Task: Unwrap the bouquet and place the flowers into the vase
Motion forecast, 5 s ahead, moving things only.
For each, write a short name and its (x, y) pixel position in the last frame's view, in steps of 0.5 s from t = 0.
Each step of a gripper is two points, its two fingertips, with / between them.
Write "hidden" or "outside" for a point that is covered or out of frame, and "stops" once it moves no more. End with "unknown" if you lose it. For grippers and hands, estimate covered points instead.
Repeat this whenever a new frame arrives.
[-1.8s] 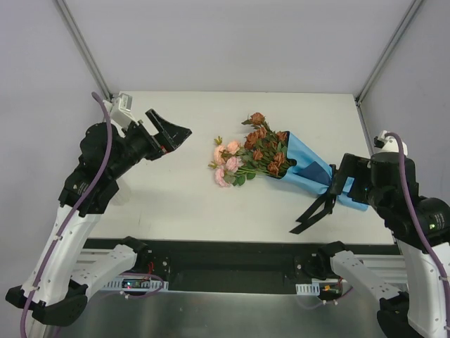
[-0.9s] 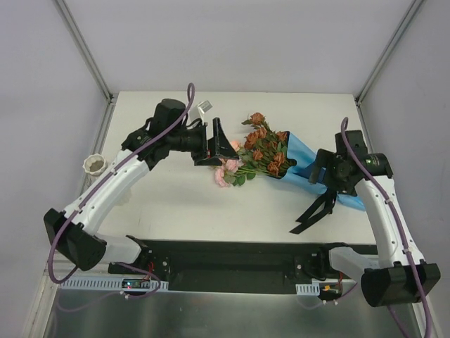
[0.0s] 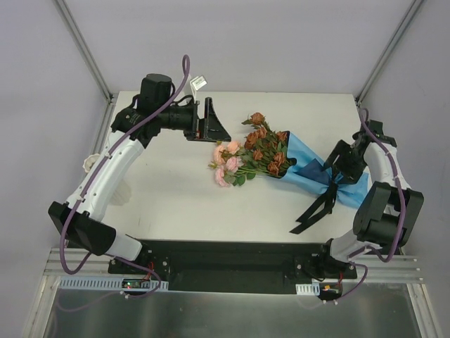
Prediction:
blue wrapping paper: (317, 173) (309, 170) (290, 168) (270, 167) (266, 166) (266, 166) (268, 175) (265, 178) (262, 179) stops
black ribbon: (321, 205) (314, 203) (298, 203) (281, 203) (277, 204) (277, 204) (274, 198) (273, 190) (282, 180) (288, 177) (284, 182)
orange rose bunch: (268, 149) (260, 145) (244, 142) (228, 139) (225, 138) (225, 138) (225, 138) (224, 139) stops
pink rose bunch: (232, 164) (224, 163) (209, 156) (193, 150) (190, 149) (190, 149) (191, 147) (188, 148) (186, 148) stops
robot's left gripper: (218, 138)/(231, 137) (215, 137)/(228, 137) (215, 145)/(227, 143) (233, 164)/(247, 164) (254, 165)/(266, 161) (259, 163)/(268, 158) (255, 163)/(261, 159) (249, 173)/(254, 170) (246, 174)/(252, 171) (243, 171)/(253, 167) (246, 153)/(254, 152)
robot's right gripper: (323, 170)/(338, 181) (311, 168)/(325, 178) (276, 164)/(292, 173) (278, 199)/(293, 202) (275, 209)/(286, 209) (280, 212)/(280, 212) (285, 185)/(285, 185) (294, 152)/(294, 152) (329, 122)/(329, 122) (343, 113)/(343, 113) (330, 130)/(330, 130)

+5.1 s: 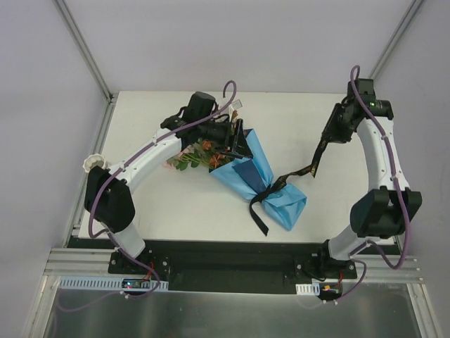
black ribbon: (283, 183) (273, 192) (273, 192) (273, 192) (272, 190) (267, 186) (260, 195) (257, 199) stops
robot's left gripper: (244, 156)/(254, 156) (263, 176)/(270, 179) (269, 185)/(275, 187) (270, 190)/(273, 191) (270, 192)/(271, 192) (250, 181)/(250, 181) (212, 194)/(226, 200) (258, 175)/(260, 175) stops
robot's right gripper: (323, 137)/(329, 140) (295, 184)/(303, 186) (291, 199)/(293, 200) (289, 198)/(291, 199) (288, 202)/(290, 202) (290, 200)/(291, 201) (291, 194)/(293, 194) (271, 185)/(272, 186) (267, 187)/(268, 188) (265, 194)/(266, 195) (262, 194)/(264, 195)

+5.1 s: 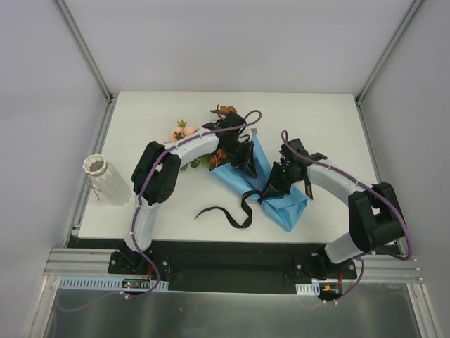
robot's left gripper: (257, 176)/(258, 175) (257, 176)/(258, 176) (254, 179)/(254, 179) (252, 181)/(253, 181) (252, 182)/(252, 182) (251, 182)/(252, 182) (253, 180)/(254, 180) (258, 174)/(259, 174) (255, 180)/(256, 180) stops
robot's right gripper: (262, 195)/(264, 196) (261, 194)/(262, 195) (260, 187)/(260, 187) (253, 200)/(254, 200) (261, 184)/(269, 185) (268, 193)/(274, 195) (272, 190)/(277, 191) (275, 185)/(277, 186) (275, 192)/(277, 193) (269, 182)/(273, 184) (267, 186)/(271, 188)

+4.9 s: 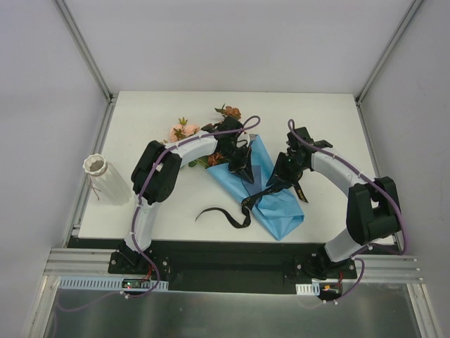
black ribbon: (257, 196) (257, 196) (259, 194) (260, 193) (260, 193) (259, 192) (259, 192) (259, 192) (259, 192) (264, 187) (269, 181)
robot's left gripper: (255, 181)/(255, 181) (254, 182)/(255, 182) (253, 185)/(253, 185) (252, 186)/(252, 186) (252, 186)/(252, 186) (252, 186)/(252, 186) (252, 186)/(252, 186) (252, 187)/(252, 186) (252, 187)/(252, 187) (252, 188)/(252, 188) (248, 188)/(249, 188)
robot's right gripper: (267, 185)/(272, 187) (265, 188)/(269, 190) (259, 178)/(261, 180) (260, 175)/(264, 177) (268, 178)/(273, 181) (263, 182)/(267, 185) (256, 172)/(260, 176) (260, 178)/(264, 181) (260, 185)/(264, 189) (259, 172)/(259, 172) (269, 156)/(269, 156)

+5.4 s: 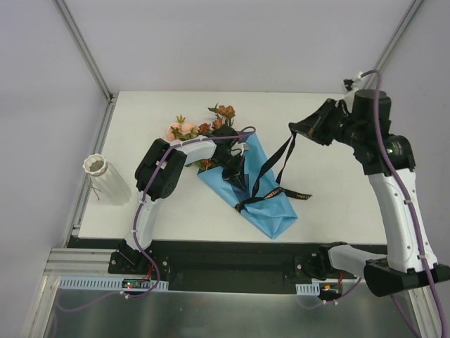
black ribbon: (274, 176) (327, 159) (376, 178) (387, 160) (384, 170) (369, 206) (349, 194) (343, 198) stops
robot's left gripper: (246, 188)/(246, 188) (246, 188)/(246, 188) (247, 182)/(247, 182) (251, 162)/(253, 162) (248, 151)/(252, 151) (236, 151)/(241, 150) (235, 151)/(240, 150) (234, 152)/(240, 151) (237, 161)/(243, 160) (238, 174)/(245, 173) (228, 172)/(237, 171)
robot's right gripper: (294, 127)/(294, 127) (375, 97)/(375, 97) outside outside outside outside (388, 135)/(388, 135) (360, 175)/(368, 184) (302, 202)/(312, 208) (301, 224)/(302, 224) (336, 198)/(341, 204)

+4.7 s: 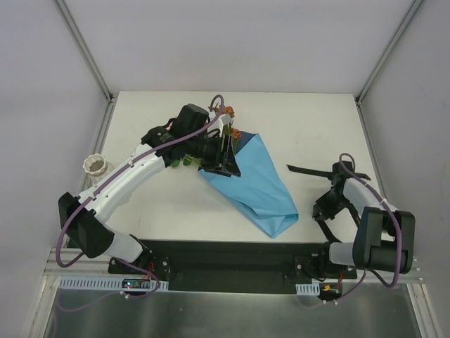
blue wrapping paper: (253, 184) (253, 184) (253, 184) (253, 184) (253, 184) (253, 184) (255, 184) (263, 181) (274, 176) stops
robot's left gripper: (232, 173)/(240, 173) (225, 172)/(234, 172) (227, 173)/(236, 172) (224, 176)/(233, 176) (222, 178)/(232, 178) (212, 186)/(224, 186) (208, 186)/(223, 186) (210, 185)/(223, 185) (206, 191)/(221, 191) (208, 197)/(221, 196) (205, 200)/(215, 203)
robot's right gripper: (315, 216)/(317, 219) (331, 189)/(340, 197) (313, 219)/(319, 225) (338, 208)/(344, 215) (288, 183)/(313, 184) (255, 212)/(275, 195) (256, 199)/(266, 190) (296, 170)/(317, 165) (301, 162)/(329, 162) (268, 173)/(289, 173) (256, 185)/(272, 187)

